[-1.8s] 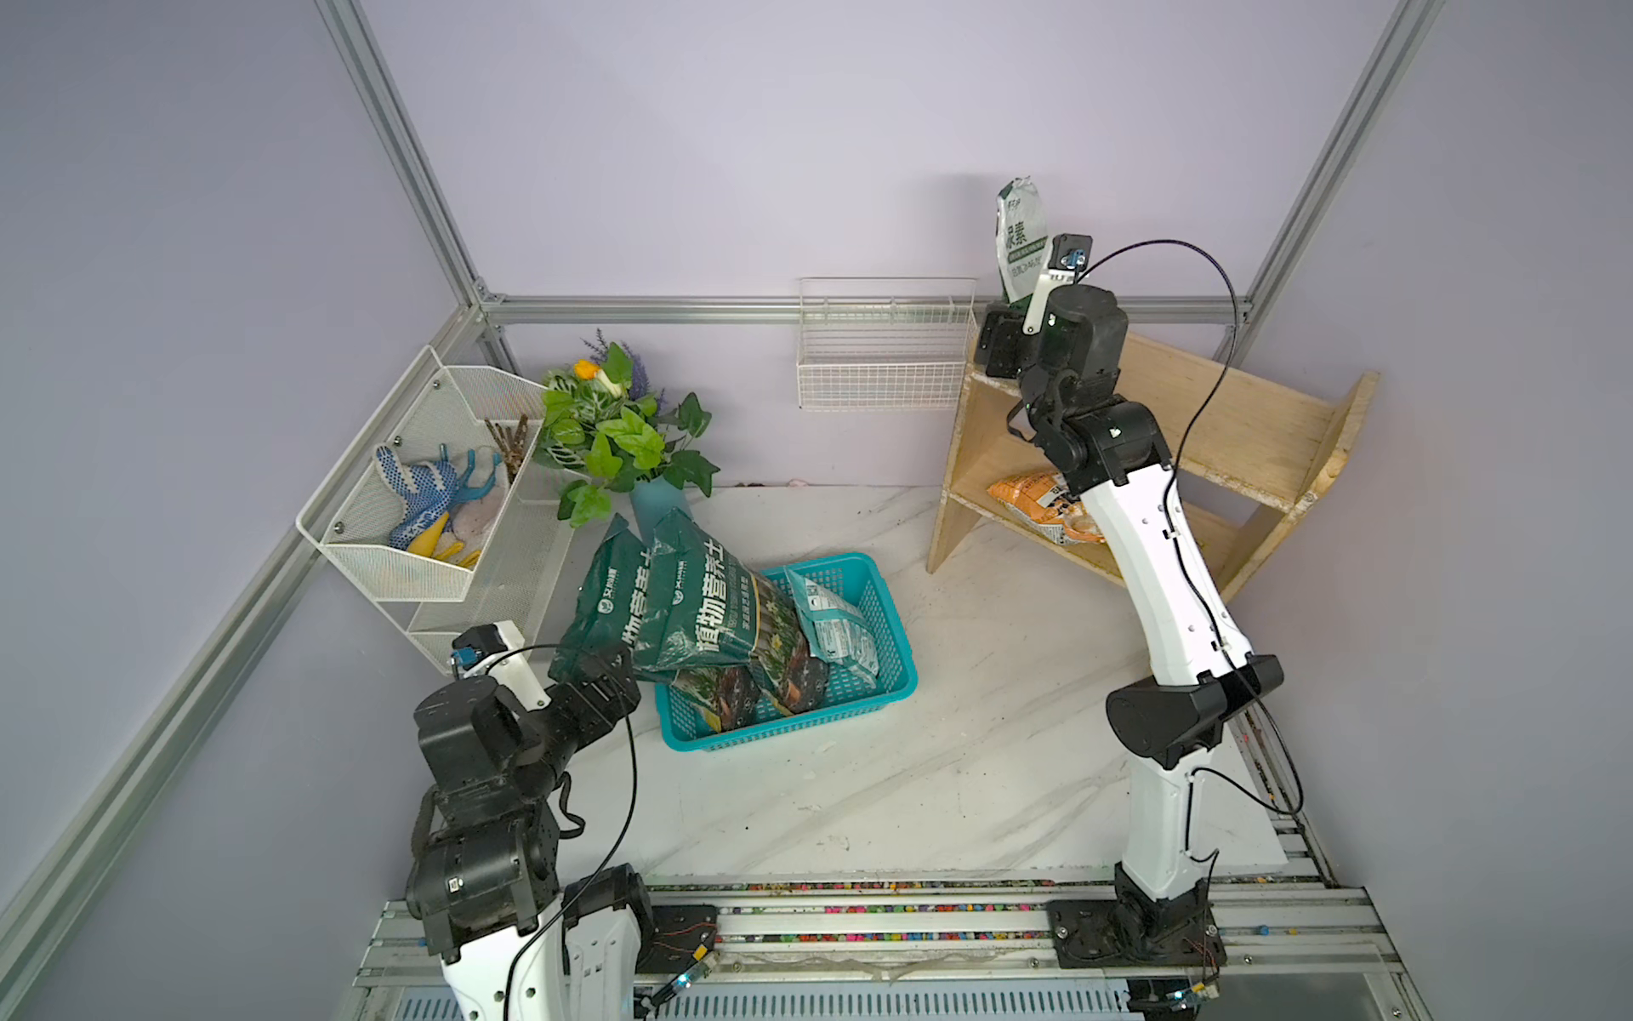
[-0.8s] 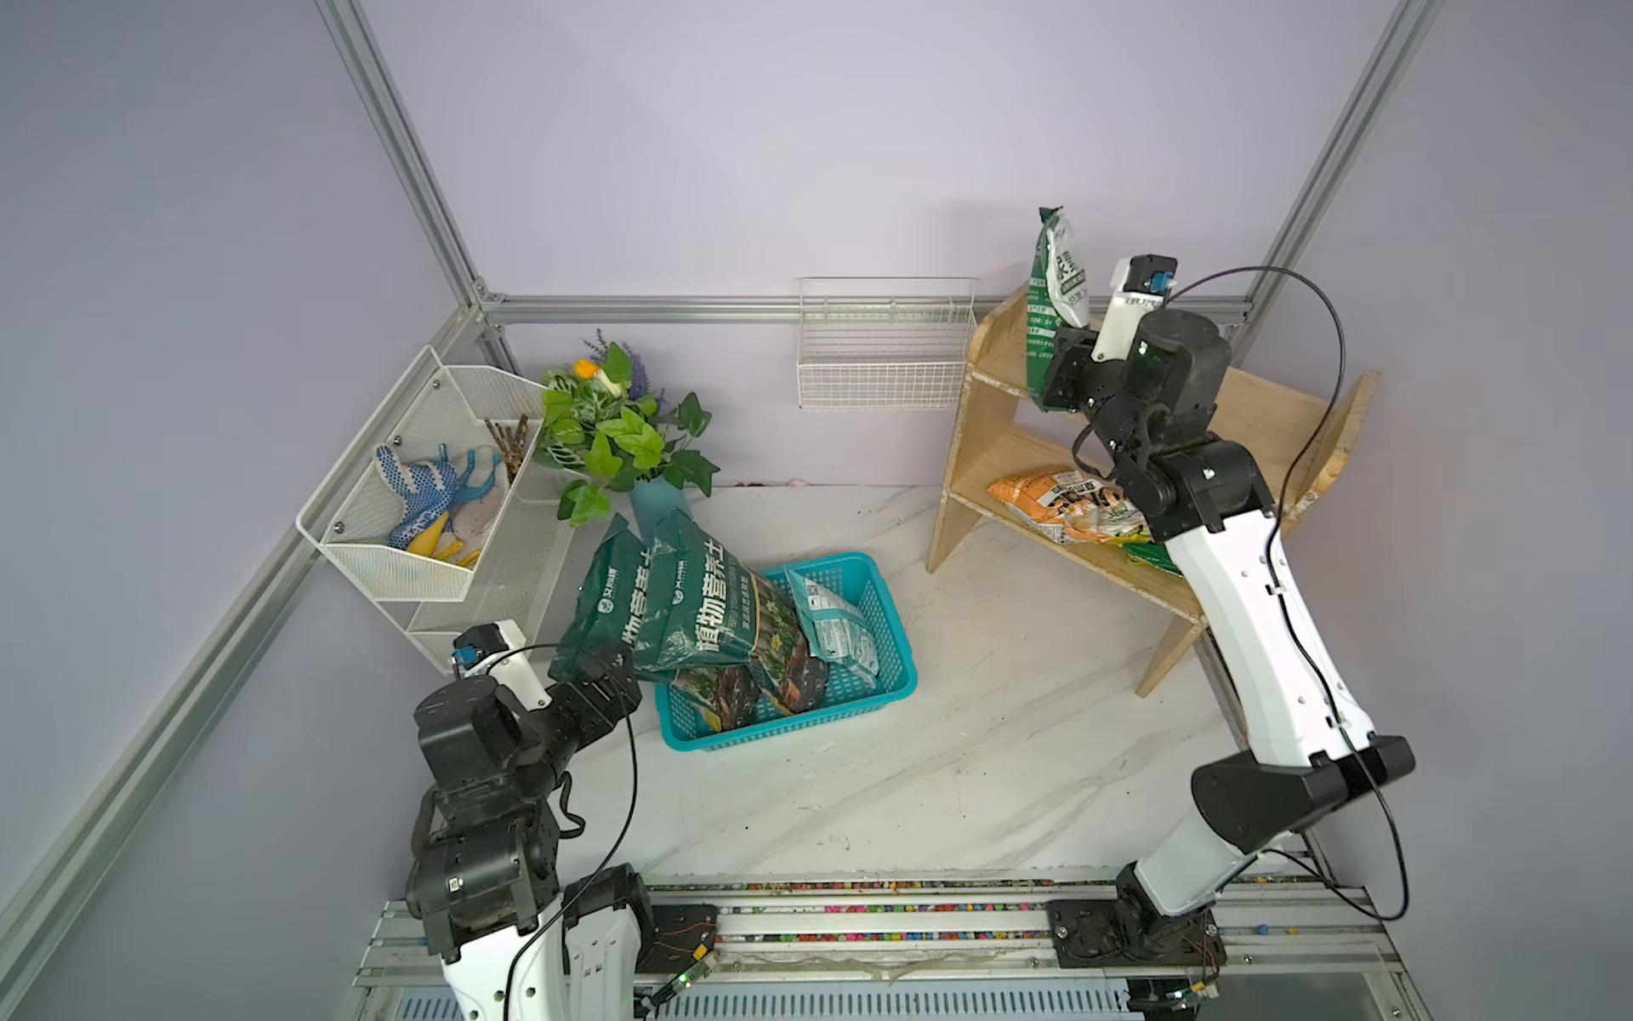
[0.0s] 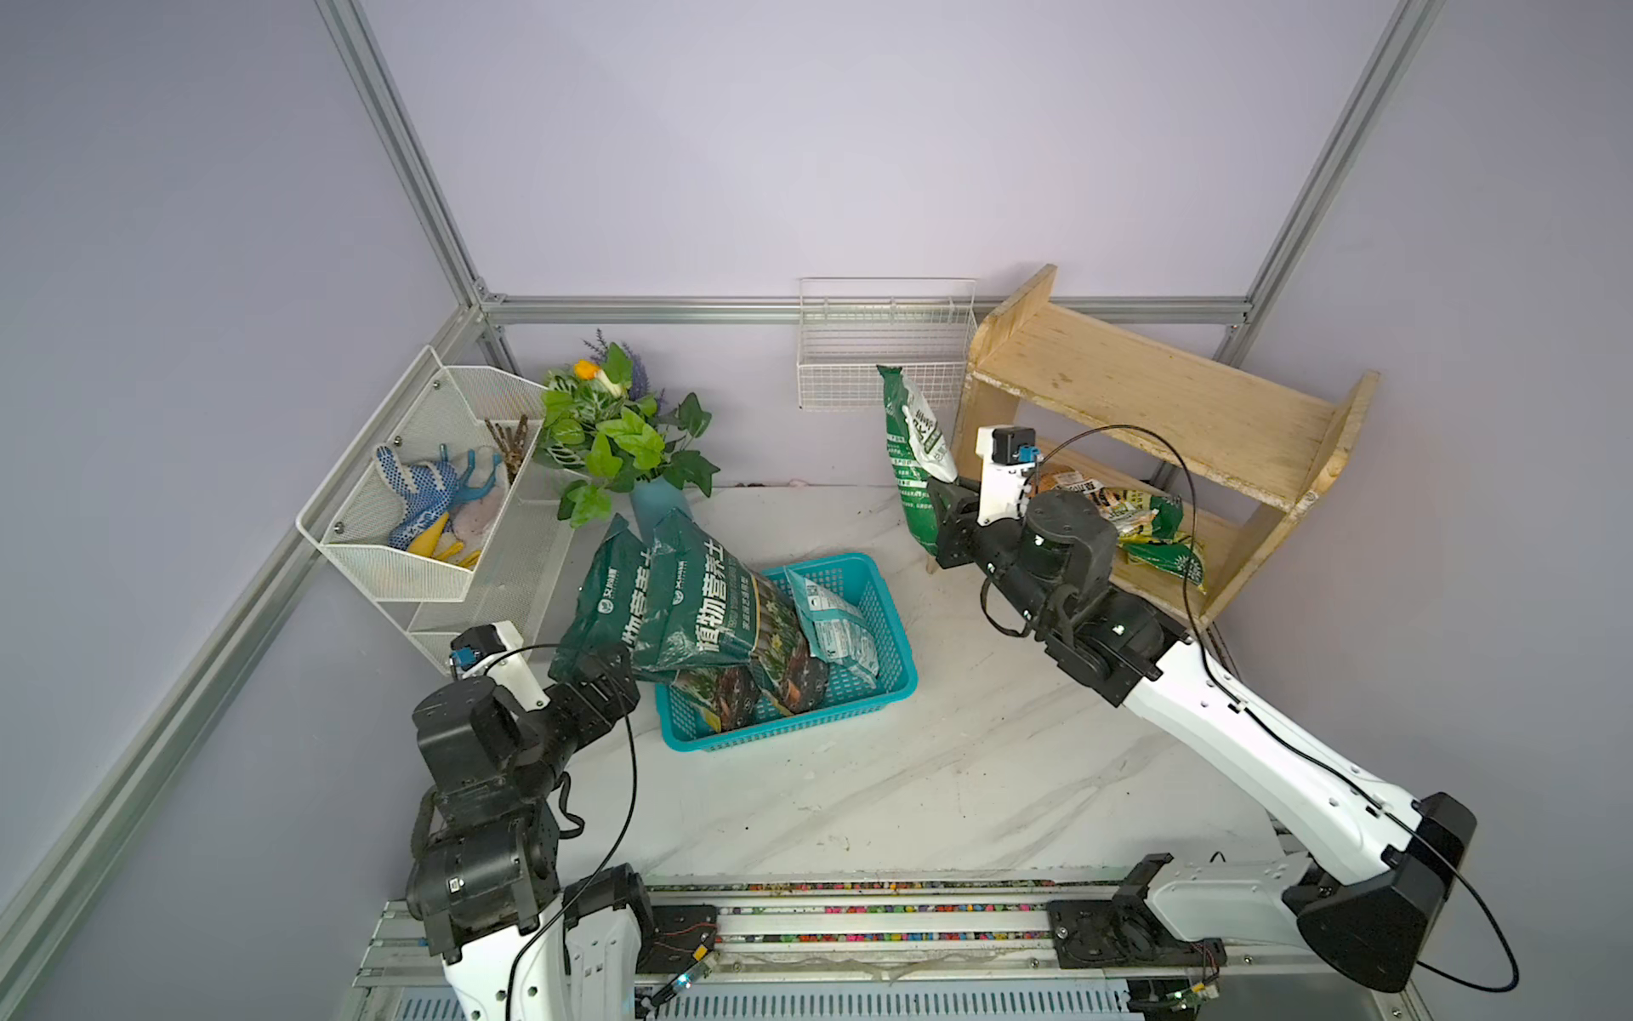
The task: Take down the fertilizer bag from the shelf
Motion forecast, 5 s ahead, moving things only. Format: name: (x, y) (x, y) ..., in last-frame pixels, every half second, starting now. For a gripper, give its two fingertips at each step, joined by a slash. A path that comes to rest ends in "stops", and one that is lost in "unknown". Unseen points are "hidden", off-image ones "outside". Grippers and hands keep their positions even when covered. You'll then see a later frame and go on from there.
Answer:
white and green fertilizer bag: (919, 462) (874, 508) (844, 543) (832, 562) (840, 565) (849, 572) (849, 576) (835, 572) (826, 590) stops
robot's right gripper: (930, 481)/(944, 479) (879, 529)/(891, 526) (861, 560)/(872, 556) (846, 578)/(857, 574) (845, 577)/(856, 574) (864, 597)/(875, 593) (864, 594)/(874, 591) (848, 584)/(859, 578) (850, 599)/(870, 587) (845, 611)/(885, 586) (859, 597)/(902, 566)

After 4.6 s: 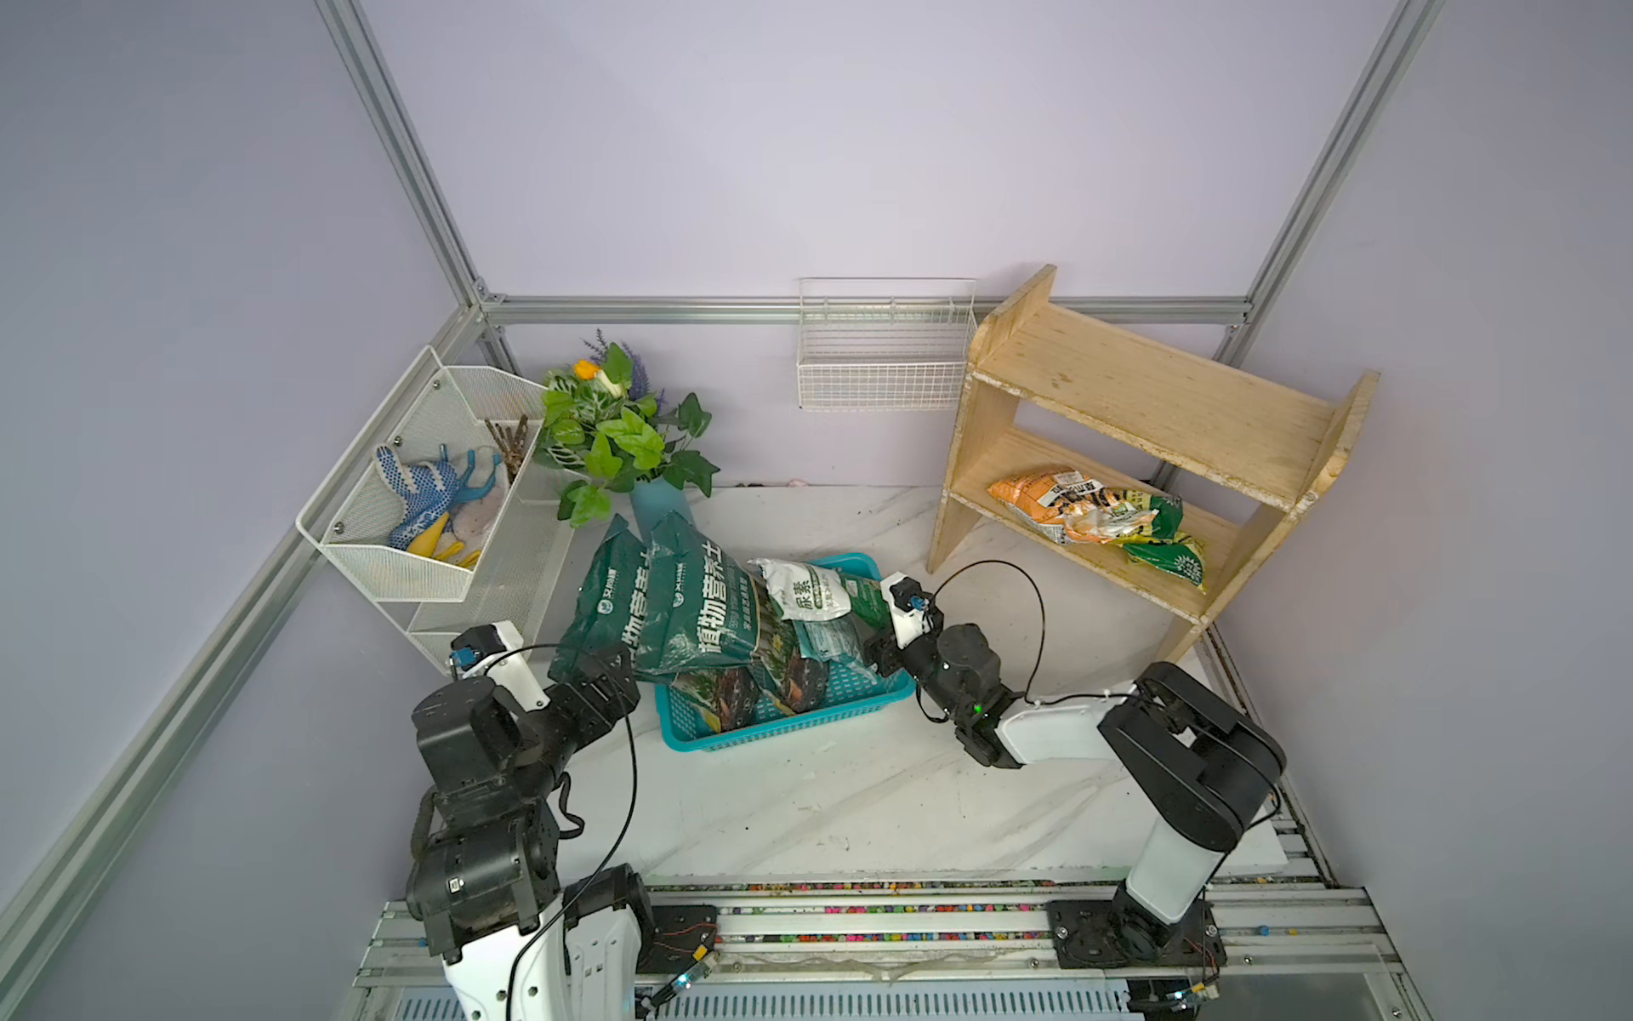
orange and white fertilizer bag: (1069, 508) (1069, 508) hidden (1069, 508) (1069, 508) (1069, 508) (1057, 511) (1038, 516) (997, 510) (957, 528) (914, 571)
robot's right gripper: (847, 612)/(889, 585) (871, 587)/(913, 560) (987, 431)/(1050, 452) (1050, 490)/(1072, 548) (1061, 503)/(1075, 560) (1082, 496)/(1096, 551) (1058, 515)/(1059, 518) (1050, 503)/(1051, 505) (994, 494)/(996, 495) (958, 519)/(960, 520) (916, 561)/(918, 562)

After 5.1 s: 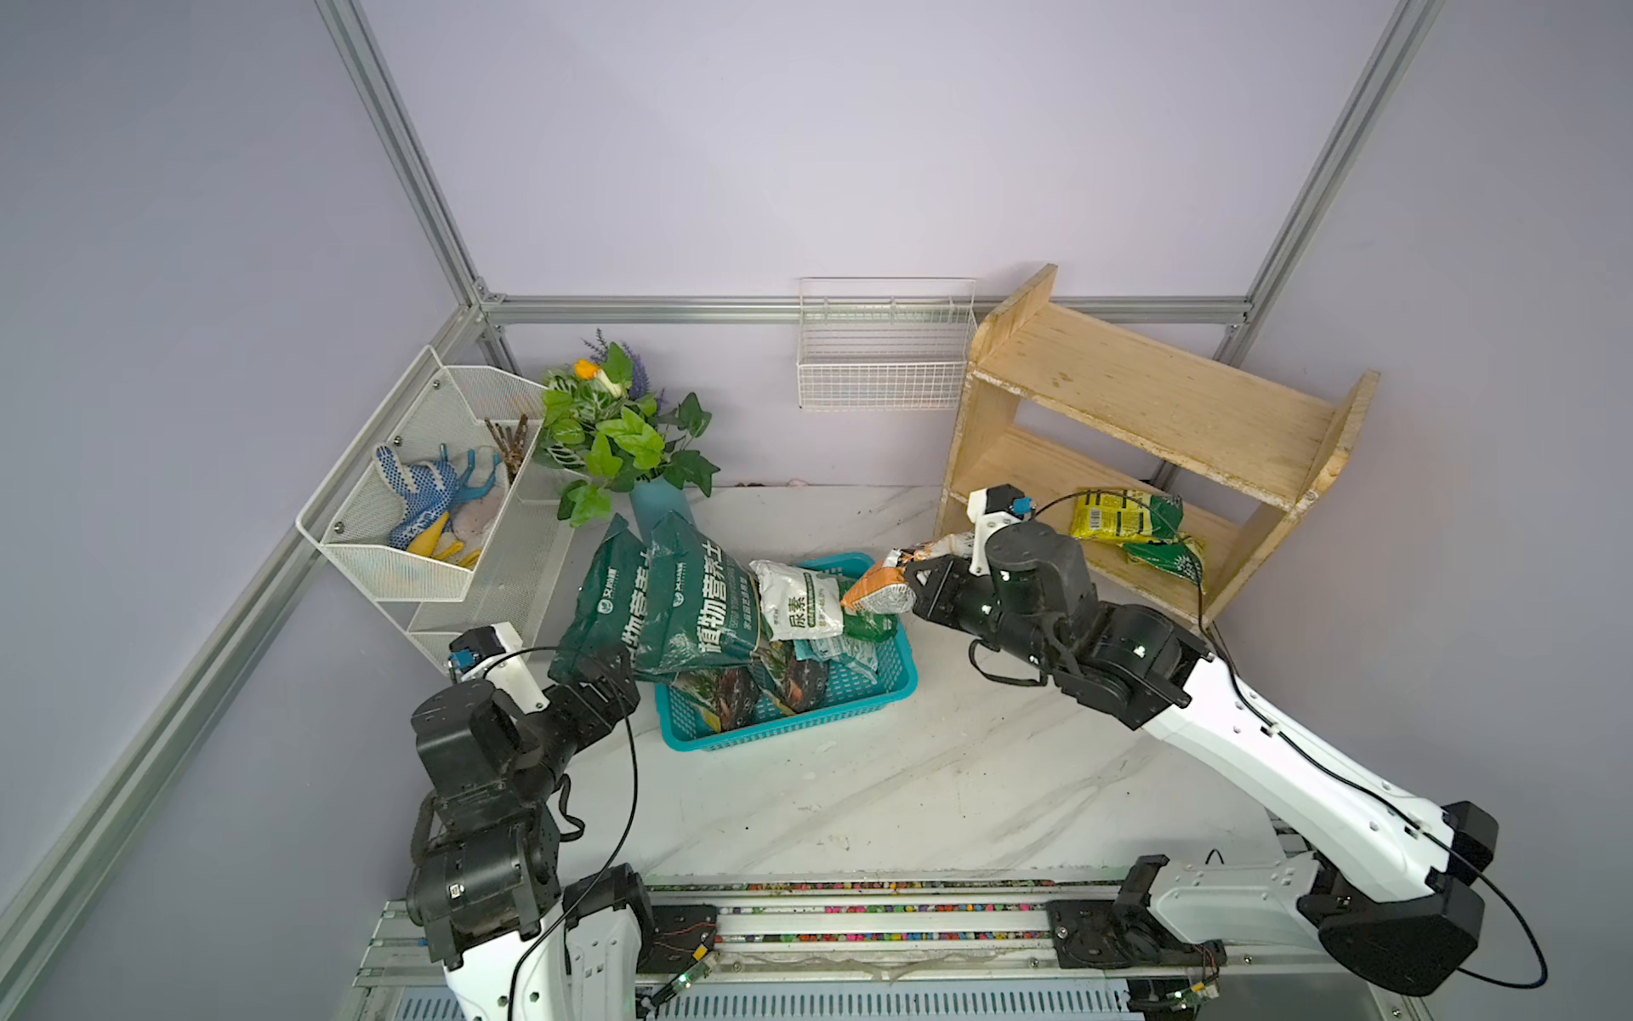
orange and white fertilizer bag: (908, 577) (881, 624) (869, 636) (860, 649) (853, 657) (850, 661) (847, 661) (834, 659) (850, 661) stops
robot's right gripper: (907, 569)/(909, 570) (884, 609)/(887, 609) (854, 627)/(857, 628) (843, 636)/(845, 636) (839, 642)/(842, 643) (834, 655)/(836, 655) (827, 659)/(829, 659) (814, 666)/(817, 666) (817, 646)/(851, 651) (866, 566)/(937, 570) (987, 529)/(1061, 529)

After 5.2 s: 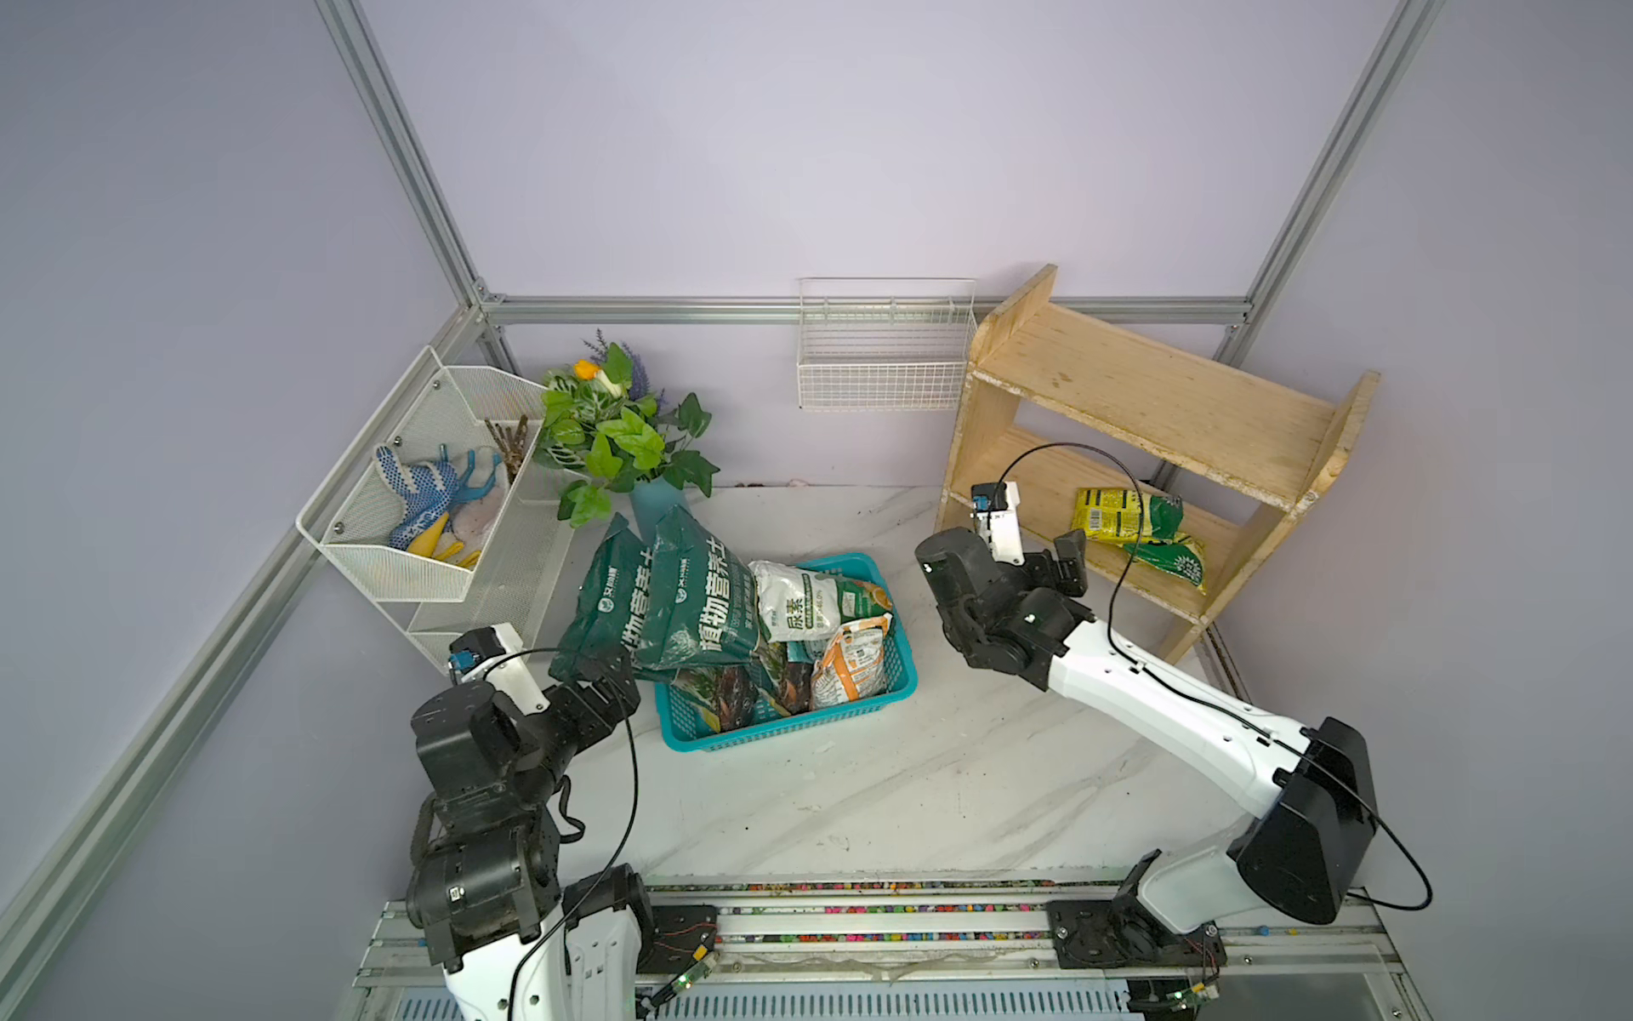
yellow and green fertilizer bag: (1151, 549) (1151, 549) (1151, 549) (1151, 549) hidden hidden hidden (996, 604) (888, 648) (788, 679) (722, 701)
robot's right gripper: (1009, 537)/(1081, 533) (1087, 555)/(1169, 548) (1096, 584)/(1166, 566) (1123, 572)/(1195, 558) (1149, 563)/(1151, 562) (1181, 551)/(1183, 551) (1157, 555)/(1160, 554) (1011, 588)/(1013, 587) (901, 638)/(903, 637) (776, 679)/(777, 677) (733, 671)/(735, 670)

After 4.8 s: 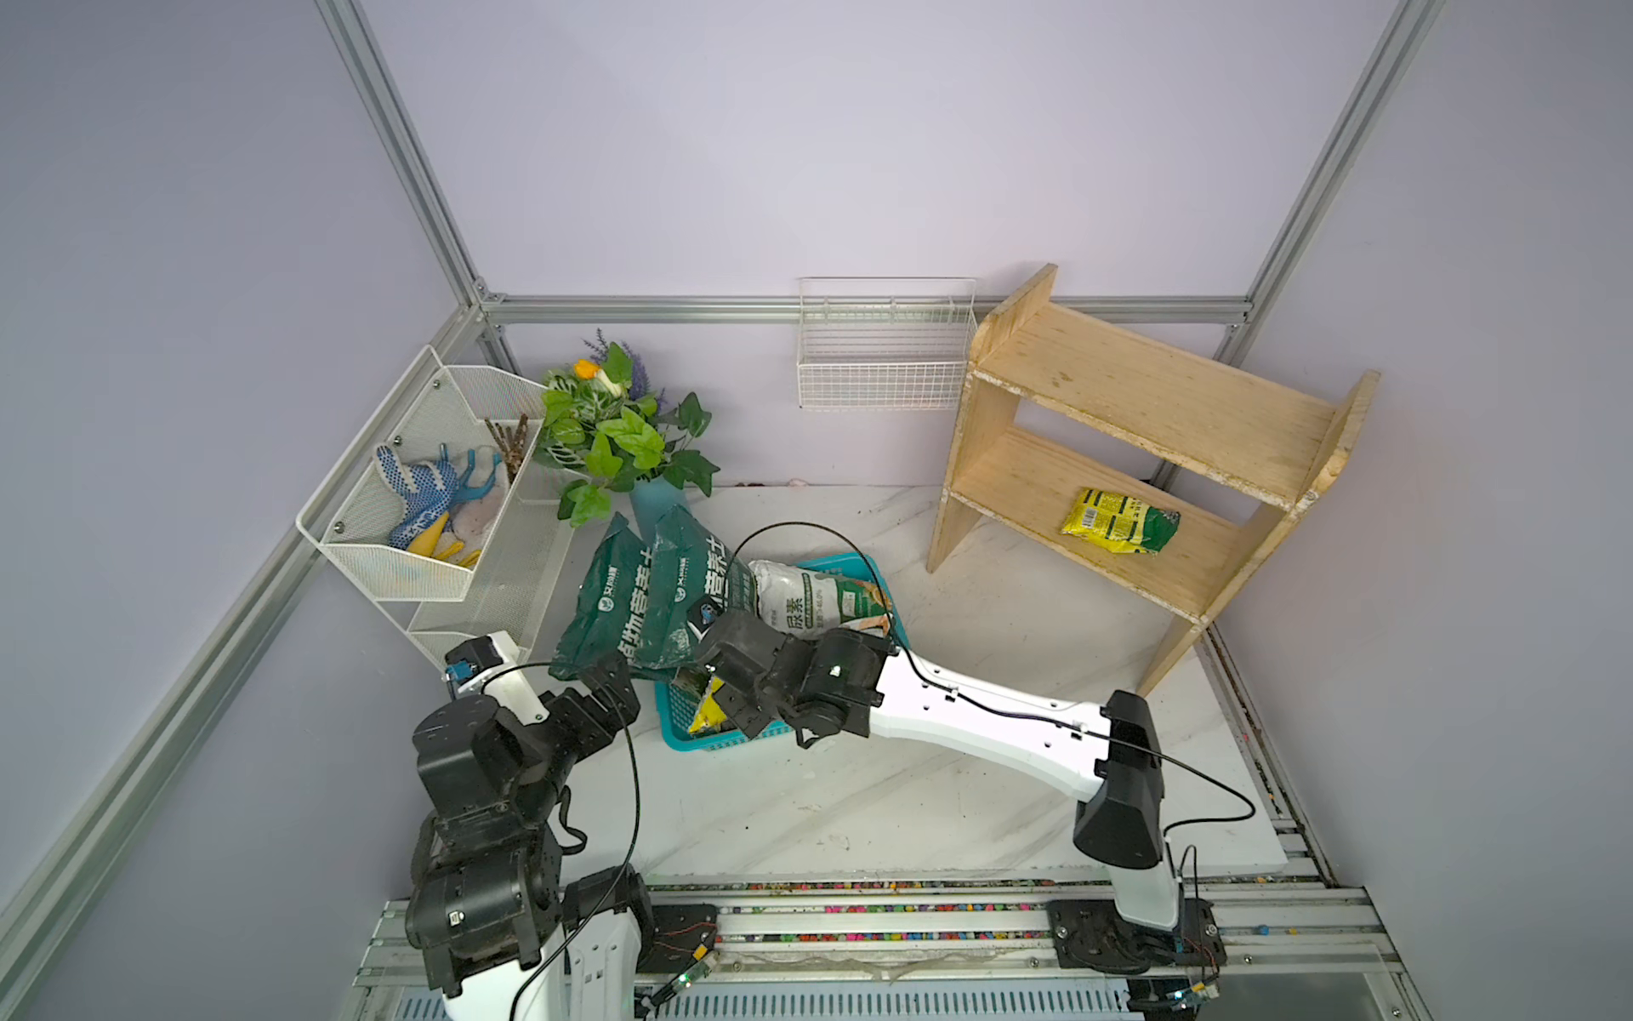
robot's right gripper: (738, 676)/(740, 674) (739, 679)/(741, 678) (714, 704)/(716, 703) (701, 707)/(702, 706) (680, 732)/(703, 711) (690, 690)/(737, 647) (997, 518)/(1066, 495) (1097, 536)/(1120, 502) (1125, 549)/(1147, 517) (1143, 559)/(1164, 527) (1152, 557)/(1170, 525)

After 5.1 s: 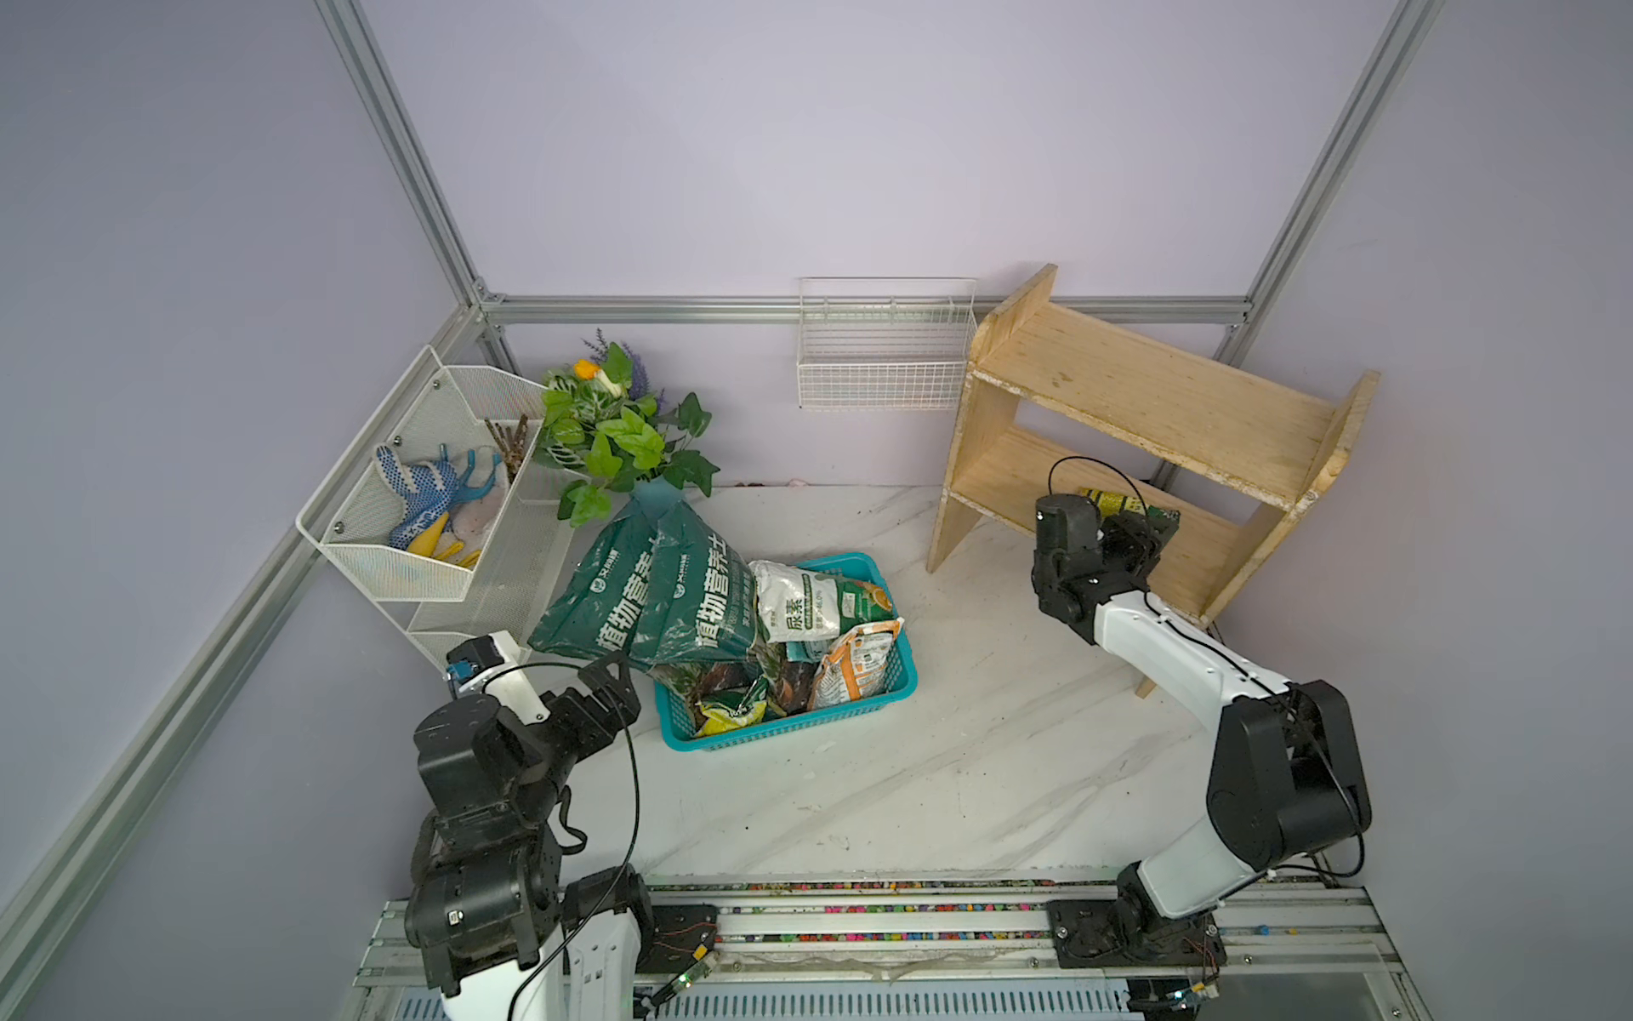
yellow and green fertilizer bag: (1120, 521) (1107, 513) (1034, 516) (988, 541) (896, 582) (813, 657) (787, 671) (771, 665) (792, 669) (797, 675) (786, 682)
robot's left gripper: (555, 694)/(622, 654) (555, 694)/(623, 654) (555, 694)/(623, 654) (555, 694)/(623, 654) (555, 694)/(623, 654) (555, 694)/(623, 654) (560, 693)/(627, 655) (579, 688)/(643, 655) (615, 668)/(670, 646) (665, 659)/(709, 646) (694, 661)/(731, 648)
robot's right gripper: (1157, 554)/(1175, 525) (1139, 533)/(1140, 531) (1059, 513)/(1061, 512) (1001, 528)/(1003, 526) (902, 559)/(904, 558) (832, 629)/(833, 627) (786, 620)/(788, 618) (772, 635)/(773, 633) (802, 633)/(803, 631) (796, 649)/(796, 647) (785, 641)/(785, 639)

